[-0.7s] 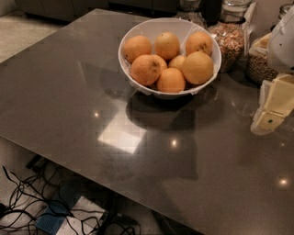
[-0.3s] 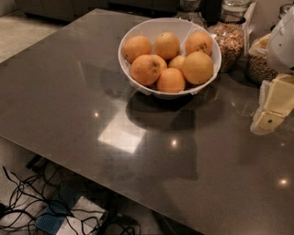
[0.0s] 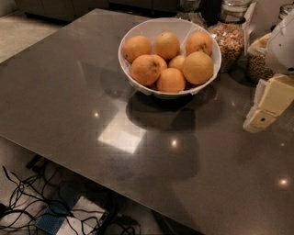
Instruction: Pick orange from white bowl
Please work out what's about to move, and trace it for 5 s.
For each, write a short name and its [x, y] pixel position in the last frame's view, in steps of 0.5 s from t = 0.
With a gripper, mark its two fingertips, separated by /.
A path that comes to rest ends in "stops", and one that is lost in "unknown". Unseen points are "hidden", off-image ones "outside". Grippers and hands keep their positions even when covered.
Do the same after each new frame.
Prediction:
robot gripper with cream fingers: [248, 129]/[249, 51] [224, 114]/[237, 43] [213, 104]/[231, 37] [206, 97]/[226, 32] [194, 91]/[221, 32] [184, 83]/[210, 33] [183, 79]/[209, 34] [185, 77]/[210, 39] [188, 75]/[210, 46] [187, 80]/[207, 51] [185, 83]/[205, 54]

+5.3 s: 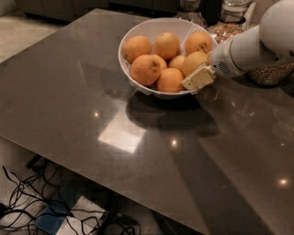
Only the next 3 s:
large yellowish orange: [198, 68] [197, 68] [196, 66] [194, 63] [190, 54] [193, 47] [194, 45]
robot gripper with cream fingers: [184, 85]/[204, 56] [185, 85]/[202, 56] [184, 83]/[200, 54] [184, 80]/[198, 51] [181, 73]/[195, 42] [187, 68]/[198, 34] [190, 67]/[199, 30]

